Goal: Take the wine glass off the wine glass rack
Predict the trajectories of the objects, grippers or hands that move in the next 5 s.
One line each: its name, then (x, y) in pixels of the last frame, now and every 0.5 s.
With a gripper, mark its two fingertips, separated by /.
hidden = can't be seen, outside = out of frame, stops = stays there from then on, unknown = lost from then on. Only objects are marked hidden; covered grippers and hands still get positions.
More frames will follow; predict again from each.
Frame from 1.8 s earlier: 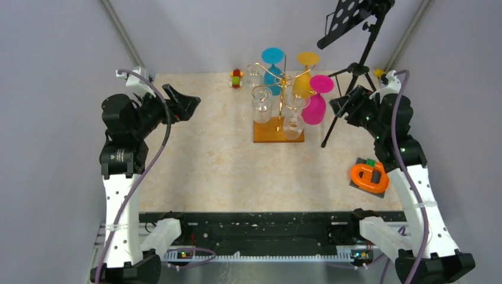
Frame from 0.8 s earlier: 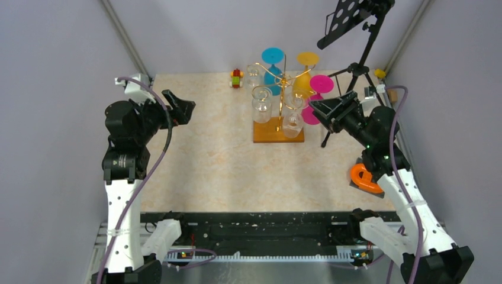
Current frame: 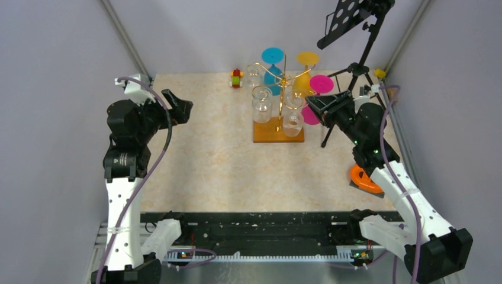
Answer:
clear wine glass: (293, 118) (296, 117) (297, 117) (296, 119) (290, 116) (289, 111) (299, 112) (308, 121) (304, 143) (296, 152) (293, 152)
robot's left gripper: (168, 106)/(191, 101) (168, 107)/(191, 103) (169, 107)/(191, 103) (169, 108)/(191, 103) (169, 108)/(192, 103) (170, 109)/(192, 104) (171, 109)/(193, 104) (186, 108)/(205, 105) (250, 127)/(259, 127) (284, 145)/(291, 142) (294, 139)/(295, 138)
robot's right gripper: (307, 97)/(308, 102) (306, 96)/(306, 97) (306, 95)/(306, 95) (306, 97)/(306, 97) (296, 97)/(296, 97) (296, 90)/(296, 90) (311, 86)/(311, 86) (319, 97)/(319, 97) (312, 127)/(312, 127) (303, 135)/(303, 135) (301, 136)/(301, 136)

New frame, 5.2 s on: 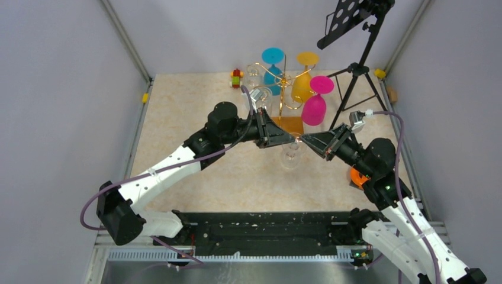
clear wine glass: (292, 152) (289, 146) (285, 141) (284, 150) (287, 151) (292, 143) (302, 120) (302, 115) (301, 111) (296, 108) (295, 108)
robot's left gripper: (294, 138)/(294, 138) (292, 133)/(292, 133) (281, 123)/(281, 123) (283, 130)/(283, 130) (283, 132)/(284, 132) (269, 128)/(272, 116) (271, 119)/(272, 111) (274, 118)/(272, 110) (276, 121)/(274, 113) (278, 116)/(278, 114) (277, 109)/(277, 109)
robot's right gripper: (301, 136)/(301, 136) (313, 131)/(313, 138) (305, 146)/(308, 133) (285, 151)/(286, 136) (278, 150)/(278, 150) (291, 128)/(291, 128) (318, 97)/(318, 97) (317, 93)/(317, 93) (314, 90)/(314, 90) stops

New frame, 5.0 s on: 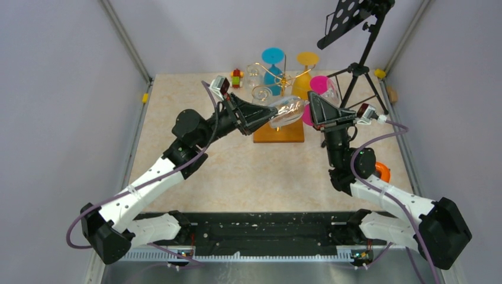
clear wine glass: (295, 108) (293, 107) (276, 92) (233, 71) (164, 80) hidden (174, 130) (172, 133) stops
robot's left gripper: (277, 109)/(276, 109) (276, 108)/(276, 108) (269, 95)/(269, 95) (222, 72)/(222, 72) (171, 94)/(171, 94) (174, 107)/(174, 107) (175, 119)/(175, 118) (176, 122)/(177, 121) (171, 122)/(176, 119) (156, 113)/(177, 103) (176, 105)/(194, 100)
robot's right gripper: (312, 92)/(311, 91) (313, 94)/(308, 92) (313, 98)/(307, 96) (307, 107)/(306, 104) (326, 116)/(332, 112) (325, 127)/(334, 125) (329, 128)/(339, 127) (326, 128)/(337, 127) (326, 128)/(337, 128) (321, 125)/(333, 125) (307, 102)/(321, 105)

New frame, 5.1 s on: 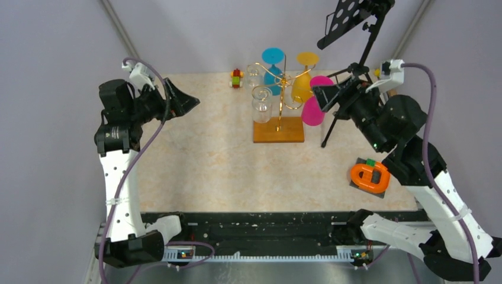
pink wine glass: (316, 102) (316, 102) (316, 102) (316, 102) (316, 101) (315, 97) (310, 95) (309, 91) (316, 88) (328, 92) (317, 113)
robot's left gripper: (181, 103)/(198, 99) (186, 102)/(203, 99) (192, 100)/(209, 99) (192, 100)/(209, 99) (195, 99)/(210, 98) (196, 99)/(211, 98) (197, 100)/(213, 99) (197, 100)/(213, 99) (197, 101)/(213, 100) (201, 103)/(216, 103) (233, 117)/(243, 117)
robot's right gripper: (315, 86)/(332, 89) (341, 82)/(351, 91) (334, 77)/(337, 85) (330, 81)/(331, 87) (327, 83)/(328, 85) (327, 84)/(327, 84) (319, 84)/(319, 84) (318, 76)/(318, 76) (323, 73)/(323, 73) (344, 78)/(344, 78) (334, 107)/(334, 107)

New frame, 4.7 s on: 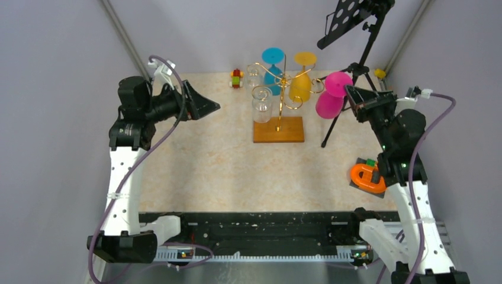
pink wine glass: (333, 97) (309, 121) (308, 127) (307, 128) (306, 128) (303, 127) (277, 106) (213, 98) (201, 121) (200, 131) (196, 133)
robot's left gripper: (206, 105)/(219, 104) (247, 124)/(256, 123) (270, 139)/(275, 134) (283, 136)/(284, 134) (285, 130)/(285, 130) (290, 129)/(290, 129) (272, 113)/(272, 113) (207, 87)/(207, 87) (213, 123)/(213, 123) (210, 130)/(210, 130) (203, 130)/(206, 130)
robot's right gripper: (346, 86)/(346, 86) (330, 113)/(330, 113) (339, 120)/(339, 120) (338, 125)/(338, 125) (343, 124)/(343, 124) (341, 123)/(333, 127) (335, 125)/(324, 137) (330, 126)/(321, 138) (325, 130)/(317, 141) stops

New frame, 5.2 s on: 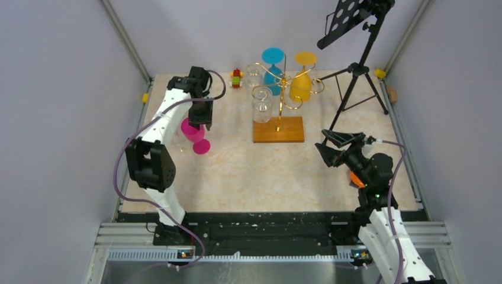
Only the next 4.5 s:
yellow wine glass: (302, 79) (302, 79) (302, 79) (301, 79) (300, 79) (302, 79) (304, 79) (305, 74) (308, 71) (304, 74)
robot's left gripper: (200, 128)/(208, 128) (198, 110)/(220, 109) (207, 105)/(227, 105) (210, 108)/(229, 108) (214, 109)/(232, 110) stops
robot's right gripper: (323, 131)/(316, 142) (322, 113)/(322, 122) (321, 77)/(328, 85) (322, 67)/(325, 74) (316, 58)/(318, 64) (313, 48)/(314, 52) (310, 54)/(312, 59) (311, 55)/(311, 55) (317, 53)/(317, 53) (315, 60)/(315, 60)

